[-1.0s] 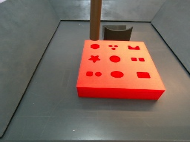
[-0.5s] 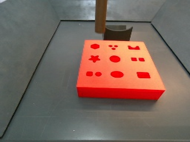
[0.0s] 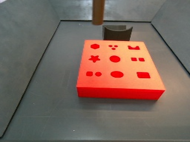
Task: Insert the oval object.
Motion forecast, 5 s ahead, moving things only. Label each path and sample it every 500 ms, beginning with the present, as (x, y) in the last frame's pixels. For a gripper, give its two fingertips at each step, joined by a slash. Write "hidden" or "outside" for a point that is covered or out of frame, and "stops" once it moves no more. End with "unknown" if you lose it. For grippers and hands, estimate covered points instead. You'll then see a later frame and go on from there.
brown oval peg: (99, 2) (97, 17) (99, 15) (100, 14) (103, 14) (107, 15) (112, 11) (119, 8) (129, 17) (132, 27) (127, 37)
gripper: outside outside outside outside outside outside outside outside outside (135, 5)/outside (130, 28)/(131, 21)

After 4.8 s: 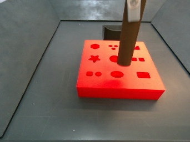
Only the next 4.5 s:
brown oval peg: (130, 33) (124, 42) (123, 43) (121, 46) (121, 46) (122, 47) (124, 47) (124, 49) (120, 56) (115, 64)
gripper: (132, 20)/(133, 14) (126, 32)/(128, 24) (126, 33)/(127, 25) (124, 37)/(124, 29) (124, 37)/(124, 29) (124, 38)/(123, 30) (128, 37)/(126, 29) (128, 38)/(126, 30) (124, 49)/(122, 41) (117, 62)/(117, 53)

